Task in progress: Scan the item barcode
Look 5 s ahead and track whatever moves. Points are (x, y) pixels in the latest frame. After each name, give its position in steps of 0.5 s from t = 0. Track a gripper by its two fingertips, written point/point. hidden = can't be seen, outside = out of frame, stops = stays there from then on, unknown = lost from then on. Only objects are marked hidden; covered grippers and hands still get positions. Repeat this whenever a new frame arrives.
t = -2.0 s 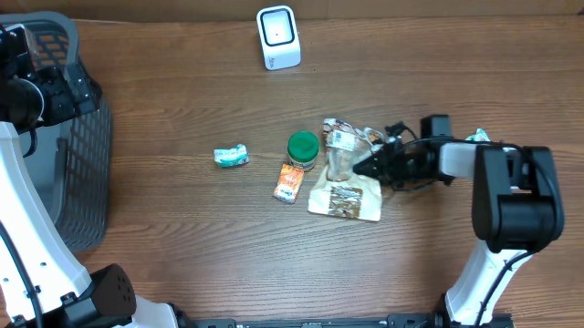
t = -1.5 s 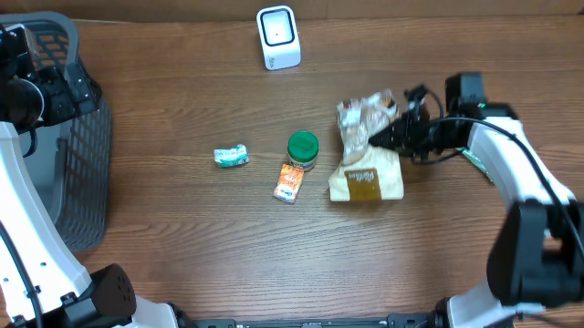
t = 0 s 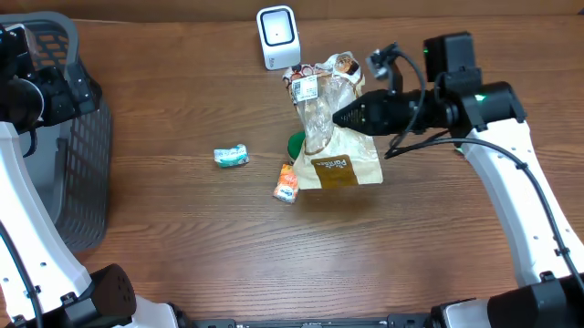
beige and brown snack pouch: (332, 123) hidden (321, 15) (310, 23) hidden hidden hidden hidden (478, 140) (457, 139) (453, 138)
robot's right gripper: (335, 119)/(335, 119) (346, 9)/(346, 9) (312, 4)/(312, 4) (308, 22)/(308, 22) (308, 25)/(308, 25) (300, 36)/(300, 36) (387, 17)/(387, 17) (484, 94)/(484, 94) (488, 138)/(498, 154) (503, 119)/(525, 144) (382, 111)/(411, 121)

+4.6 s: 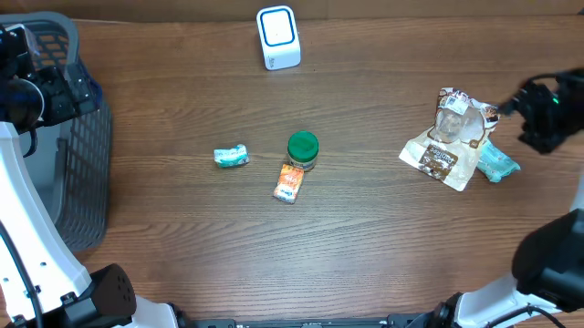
orange tissue pack: (288, 183) (288, 183) (288, 183) (288, 183) (288, 183) (285, 185) (277, 186) (299, 142) (333, 116) (329, 108) (298, 115)
robot's right gripper: (492, 110)/(516, 134) (356, 118)/(384, 125) (303, 169)/(327, 173) (284, 189)/(300, 196) (292, 190)/(304, 198) (294, 193)/(294, 193) (277, 195)/(277, 195) (313, 147)/(313, 147) (345, 125)/(345, 125) (343, 119)/(343, 119) (309, 148)/(309, 148)

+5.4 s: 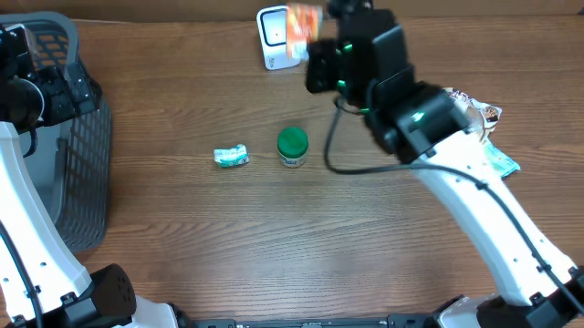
orange tissue pack: (302, 31) hidden (262, 17) (268, 22) (273, 29) (271, 20) (301, 34) (340, 54) (393, 77) hidden (465, 195)
robot's right gripper: (314, 43)/(314, 43) outside (280, 25)/(280, 25) (283, 30)/(283, 30) (288, 34)/(288, 34) (286, 24)/(286, 24) (260, 42)/(260, 42) (288, 66)/(288, 66) (436, 104)/(436, 104) (478, 155)/(480, 157) (462, 149)/(479, 163)

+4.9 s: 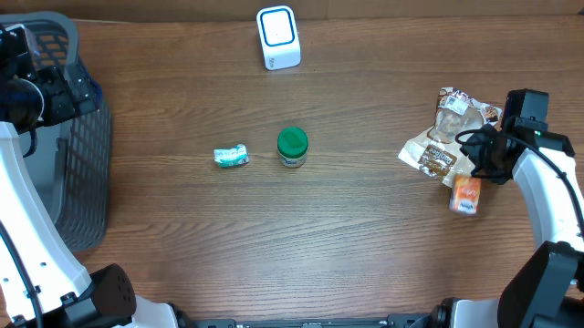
small teal tissue pack: (231, 156) (231, 156) (231, 156) (231, 156) hidden (244, 165) hidden hidden hidden hidden (242, 159)
robot's right gripper: (468, 150)/(483, 164) (374, 112)/(396, 117) (261, 133)/(281, 127) (215, 120)/(235, 110) (203, 160)/(222, 151) (238, 170)/(255, 166) (236, 161)/(247, 165) (238, 171)/(249, 176) (237, 169)/(254, 176) (237, 171)/(256, 169) (241, 183)/(258, 166)

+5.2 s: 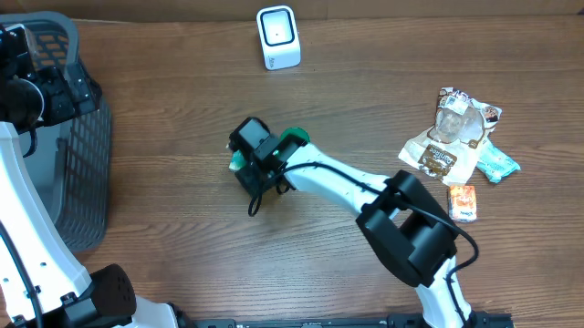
small teal tissue pack: (242, 159) (242, 159) (242, 159) (239, 158) (239, 158) (236, 158) (236, 154) (260, 132) (287, 108) (283, 115) (259, 129)
jar with green lid: (295, 147) hidden (295, 147) (295, 144) (295, 142) (291, 140) hidden hidden (309, 140) (309, 140) hidden
robot's right gripper: (248, 181)/(267, 166) (238, 152)/(266, 159) (250, 161)/(267, 168) (244, 164)/(258, 169) (246, 164)/(257, 168) (246, 169)/(247, 169) (250, 172)/(250, 172) (271, 123)/(271, 123) (297, 119)/(297, 119) (297, 117)/(297, 117) (276, 159)/(276, 159)

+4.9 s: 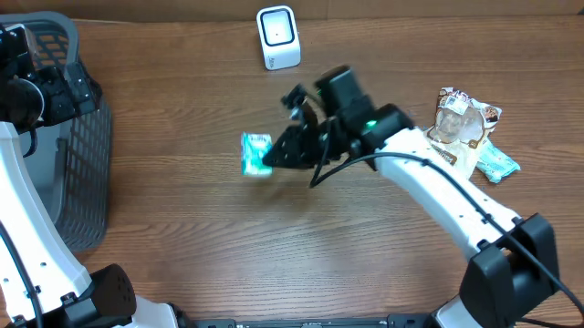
small teal tissue pack: (256, 154) (271, 30) hidden (284, 26) (281, 26) (286, 25) hidden hidden hidden (382, 109) (442, 141)
robot's right gripper: (269, 162)/(269, 162) (293, 36)/(293, 36) outside (298, 27)/(298, 26) (287, 30)/(287, 30) (298, 28)/(298, 28) (305, 27)/(305, 27) (291, 46)/(291, 45) (289, 64)/(289, 64) (423, 118)/(423, 118) (458, 151)/(459, 152)

